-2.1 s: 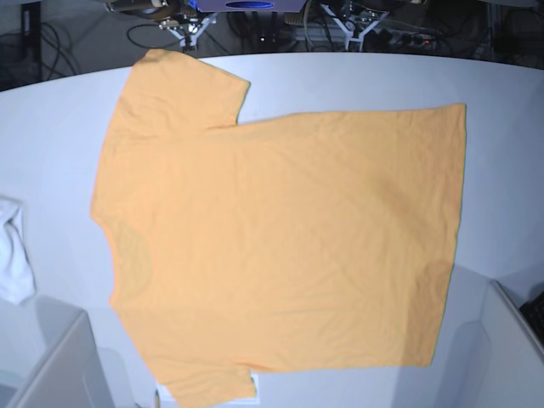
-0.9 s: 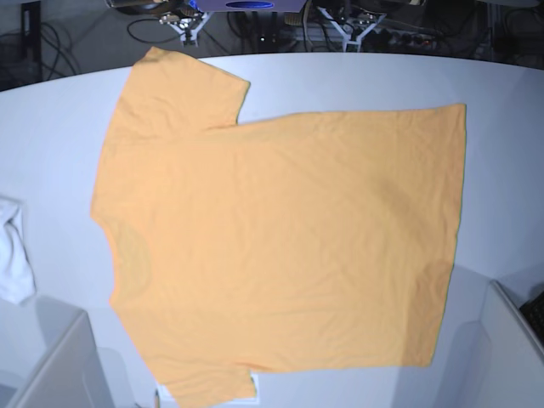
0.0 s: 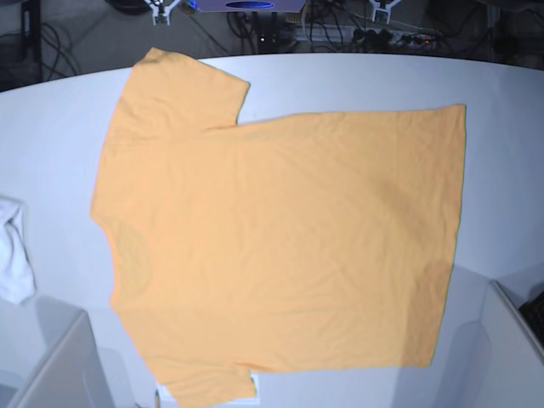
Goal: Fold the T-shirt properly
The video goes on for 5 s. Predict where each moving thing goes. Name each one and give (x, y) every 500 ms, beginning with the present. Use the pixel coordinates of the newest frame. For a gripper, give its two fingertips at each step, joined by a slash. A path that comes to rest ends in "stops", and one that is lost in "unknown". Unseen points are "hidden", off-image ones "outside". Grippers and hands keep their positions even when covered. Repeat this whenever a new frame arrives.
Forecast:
robot's left gripper: outside (391, 6)/(391, 6) (417, 34)/(417, 34) (401, 57)/(401, 57) (450, 79)/(443, 81) (474, 82)/(452, 92) (468, 91)/(447, 101) (472, 89)/(457, 103) (458, 114)/(444, 128) (451, 121)/(443, 130) (443, 114)/(442, 114)
robot's right gripper: outside (133, 8)/(133, 8) (95, 55)/(95, 55) (106, 127)/(106, 127) (103, 121)/(79, 110) (127, 114)/(106, 104) (143, 112)/(123, 106) (138, 112)/(137, 112) (137, 112)/(137, 112) (137, 112)/(137, 112) (129, 102)/(129, 102)

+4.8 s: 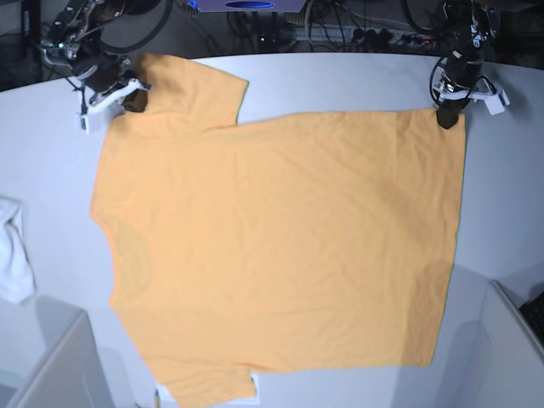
orange T-shirt: (272, 235) (273, 224) (273, 218) (274, 221) (277, 237) (279, 247) (280, 254) (280, 260) stops
robot's left gripper: (444, 122)/(443, 122) (441, 104)/(440, 104) (445, 103)/(445, 103) (435, 129)/(434, 129) (443, 155)/(443, 156) (457, 165)/(457, 165) (463, 179)/(463, 180) (465, 182)/(464, 182) (456, 193)/(456, 193) (461, 204)/(460, 204) (453, 207)/(453, 208)
robot's right gripper: (135, 111)/(135, 111) (129, 94)/(129, 94) (129, 104)/(129, 104) (128, 137)/(128, 137) (112, 182)/(112, 182) (115, 210)/(114, 210) (139, 232)/(139, 232) (143, 244)/(143, 244) (143, 261)/(143, 261) (139, 264)/(139, 264) (147, 273)/(146, 273)

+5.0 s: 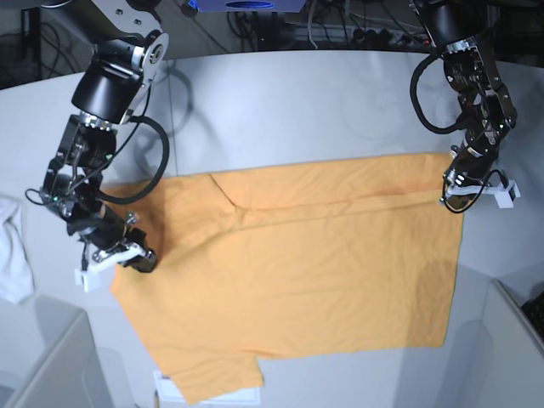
orange T-shirt: (280, 264) (279, 265) (279, 265) (279, 265) (279, 265) (279, 265) (279, 265) (280, 255) (278, 222) (278, 196) (278, 184)
robot's left gripper: (453, 207)/(453, 208) (483, 207)/(468, 229) (517, 160)/(504, 184) (481, 140)/(467, 160) (476, 150)/(462, 170) (468, 164)/(455, 184) (446, 171)/(445, 174) (447, 164)/(446, 165) (455, 129)/(454, 130) (465, 99)/(463, 100) (465, 96)/(464, 97)
robot's right gripper: (147, 273)/(146, 273) (129, 271)/(115, 257) (65, 212)/(56, 193) (97, 185)/(90, 167) (104, 210)/(98, 192) (106, 217)/(100, 200) (104, 219)/(98, 202) (100, 203)/(99, 202) (89, 160)/(88, 159) (86, 118)/(85, 117) (88, 108)/(88, 106)

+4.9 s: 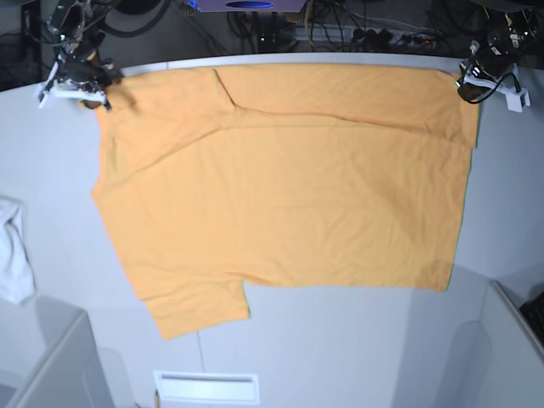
robot's left gripper: (465, 96)/(463, 97) (505, 83)/(484, 103) (521, 153)/(493, 171) (504, 161)/(474, 177) (488, 166)/(488, 166) (487, 161)/(487, 161) (480, 165)/(479, 166) (493, 231)/(471, 251) (486, 282)/(456, 293) (454, 274)/(424, 281) (463, 280)/(433, 289)
robot's right gripper: (87, 107)/(87, 106) (94, 126)/(80, 101) (74, 210)/(56, 188) (107, 293)/(86, 275) (128, 305)/(103, 291) (150, 292)/(124, 282) (138, 283)/(137, 283) stops

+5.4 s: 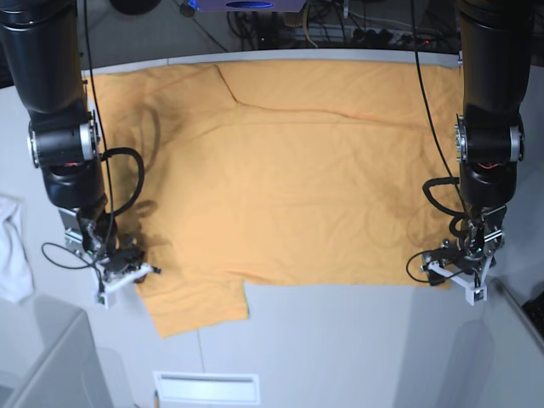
orange T-shirt: (278, 184) (278, 183) (278, 182) (280, 174) (282, 164) (283, 151) (283, 139) (284, 131) (281, 123) stops
robot's left gripper: (461, 271)/(431, 280) (434, 276)/(433, 276) (434, 273)/(433, 273) (440, 268)/(439, 268) (464, 251)/(463, 251) (470, 230)/(468, 230) (462, 217)/(461, 217) (472, 206)/(471, 206) (472, 166)/(471, 166) (468, 139)/(466, 139) (494, 132)/(465, 135)
robot's right gripper: (138, 282)/(138, 282) (138, 280)/(137, 280) (140, 278)/(139, 278) (128, 285)/(128, 285) (124, 268)/(123, 268) (100, 240)/(100, 240) (101, 211)/(101, 211) (95, 184)/(94, 184) (88, 146)/(88, 146) (96, 121)/(96, 120) (87, 126)/(75, 121)

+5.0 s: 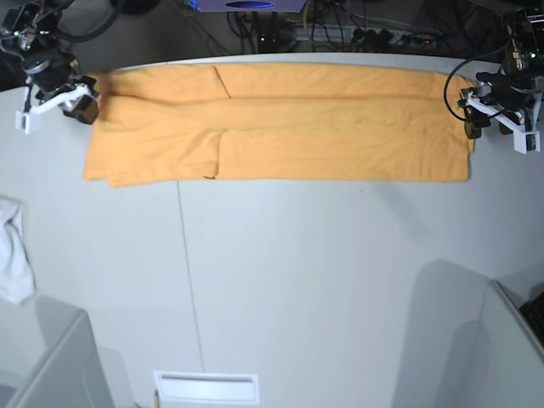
orange T-shirt: (280, 122) (280, 122) (280, 166) (278, 184) (277, 186) (277, 186) (277, 186) (284, 185) (293, 182) (298, 181) (287, 182)
robot's left gripper: (494, 132)/(465, 135) (463, 128)/(462, 128) (460, 156)/(460, 156) (477, 173)/(477, 173) (506, 186)/(502, 187) (485, 174)/(457, 186) (464, 179)/(437, 190) (457, 178)/(455, 179) (498, 178)/(495, 179) (430, 185)/(427, 184) (366, 191)/(364, 191)
robot's right gripper: (87, 126)/(75, 121) (113, 125)/(113, 125) (115, 154)/(115, 154) (99, 198)/(99, 198) (115, 188)/(115, 188) (136, 175)/(136, 175) (135, 175)/(135, 175) (134, 177)/(134, 177) (119, 173)/(119, 173) stops

